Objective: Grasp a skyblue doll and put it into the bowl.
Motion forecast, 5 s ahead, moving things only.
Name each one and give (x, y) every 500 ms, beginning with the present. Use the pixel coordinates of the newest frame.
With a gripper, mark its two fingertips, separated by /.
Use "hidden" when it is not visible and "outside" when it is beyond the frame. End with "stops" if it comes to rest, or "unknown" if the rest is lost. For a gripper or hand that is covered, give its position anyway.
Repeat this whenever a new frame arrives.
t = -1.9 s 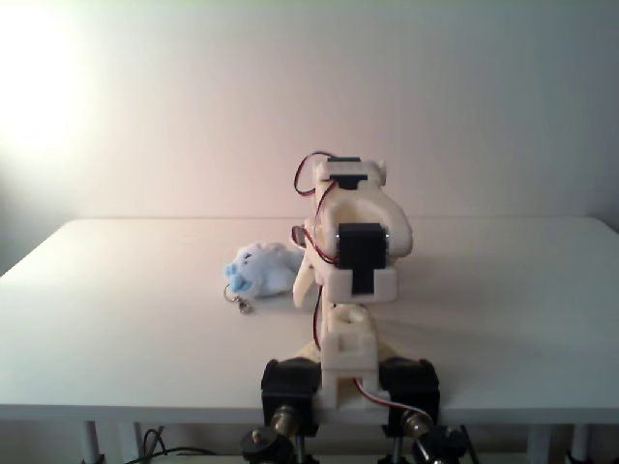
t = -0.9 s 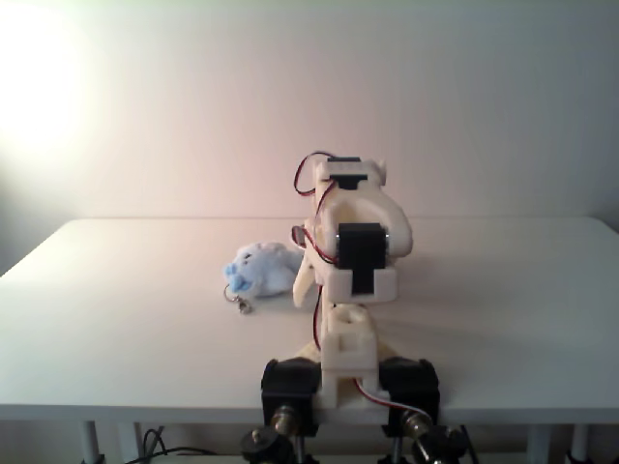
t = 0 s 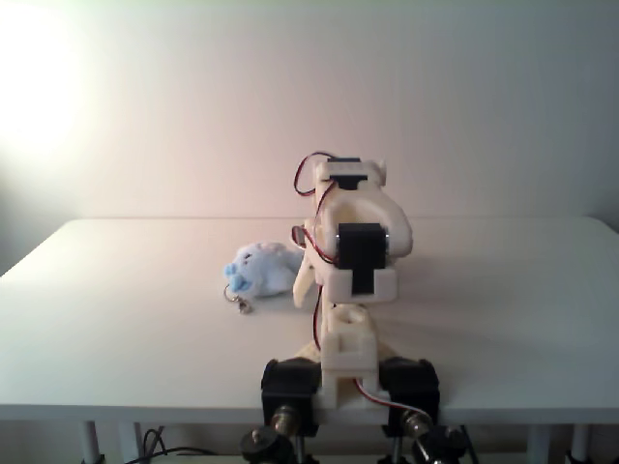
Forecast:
white robot gripper: (297, 305)/(331, 307) (298, 288)/(332, 291) (298, 204)/(334, 210) (298, 162)/(335, 169) (275, 165)/(327, 171) (236, 165)/(318, 177) (221, 163)/(316, 183) (218, 179)/(312, 200) (212, 206)/(309, 228) (206, 229)/(306, 250) (202, 248)/(305, 266)

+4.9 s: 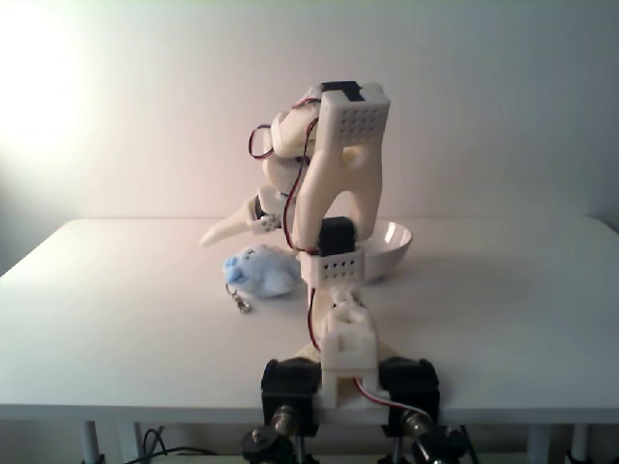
sky-blue plush doll: (265, 271) (263, 272) (263, 274) (267, 274) (275, 271) (275, 245) (276, 193) (312, 186) (348, 178) (368, 184) (364, 210)
white robot gripper: (201, 245)/(305, 265) (203, 260)/(304, 271) (212, 274)/(304, 275) (233, 286)/(304, 275) (263, 281)/(302, 273) (261, 254)/(299, 249) (261, 200)/(299, 199) (298, 192)/(333, 191) (336, 183)/(367, 183) (347, 178)/(388, 179) (324, 172)/(383, 176)

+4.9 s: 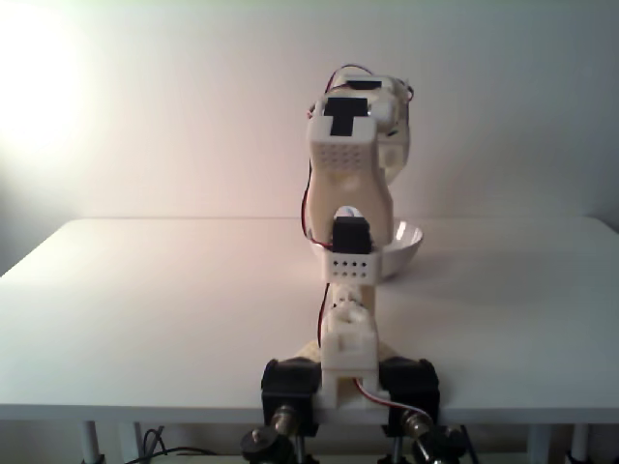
sky-blue plush doll: (364, 207) (363, 222) (363, 237) (363, 246) hidden hidden hidden hidden hidden hidden hidden
white robot gripper: (326, 178)/(388, 182) (316, 148)/(366, 154) (305, 118)/(344, 126) (300, 121)/(330, 129) (304, 173)/(329, 179) (307, 224)/(328, 228) (309, 257)/(328, 260) (309, 262)/(327, 265) stops

